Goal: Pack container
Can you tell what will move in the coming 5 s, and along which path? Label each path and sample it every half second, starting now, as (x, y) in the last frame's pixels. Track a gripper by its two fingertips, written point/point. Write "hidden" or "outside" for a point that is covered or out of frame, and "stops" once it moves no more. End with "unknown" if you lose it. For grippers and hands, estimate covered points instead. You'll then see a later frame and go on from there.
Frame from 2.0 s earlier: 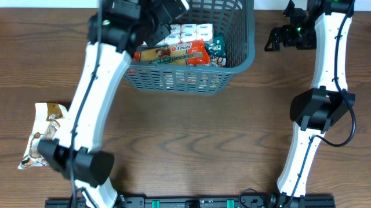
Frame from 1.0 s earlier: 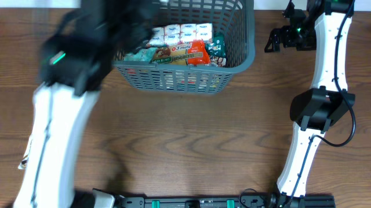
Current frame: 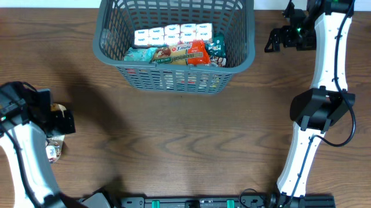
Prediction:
cream and brown food pouch: (45, 135) (45, 135) (46, 135) (53, 130) (53, 78) (112, 32) (162, 29) (171, 38) (172, 44) (173, 47) (174, 50)
left gripper: (36, 107)/(70, 112) (37, 114)/(73, 116) (36, 124)/(67, 122) (43, 117)/(67, 118) (41, 67)/(63, 70) (100, 23)/(117, 33) (153, 22)/(164, 36) (157, 28)/(172, 47) (105, 20)/(145, 36) (41, 43)/(104, 50) (54, 84)/(111, 96)
right gripper: (265, 51)/(284, 14) (265, 52)/(284, 14) (265, 53)/(284, 15) (265, 53)/(284, 15) (265, 53)/(284, 15) (265, 53)/(284, 15) (265, 53)/(284, 15) (265, 50)/(284, 13) (277, 29)/(298, 4) (285, 21)/(310, 6) (268, 52)/(300, 30)

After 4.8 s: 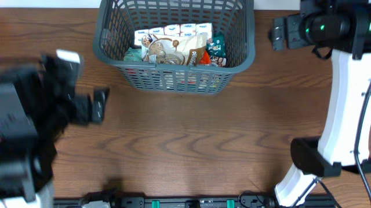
left gripper: (49, 78)/(107, 90) (60, 93)/(115, 105) (71, 107)/(124, 121) (75, 113)/(127, 128) (75, 113)/(127, 128) (75, 113)/(127, 128) (75, 113)/(127, 128) (75, 113)/(127, 128) (75, 113)/(127, 128) (77, 111)/(127, 123) (80, 107)/(126, 114)
right gripper: (270, 38)/(301, 14) (265, 73)/(297, 54) (260, 108)/(292, 94) (257, 127)/(285, 113) (257, 130)/(286, 117) (268, 117)/(314, 117) (260, 117)/(302, 116) (255, 118)/(295, 115) stops

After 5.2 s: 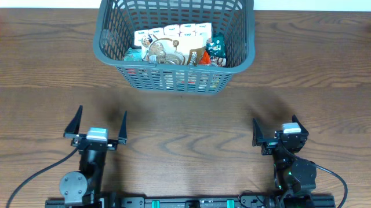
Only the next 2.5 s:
left gripper: (81, 106)/(126, 111) (79, 114)/(119, 111) (83, 116)/(122, 114) (86, 116)/(125, 115) stops

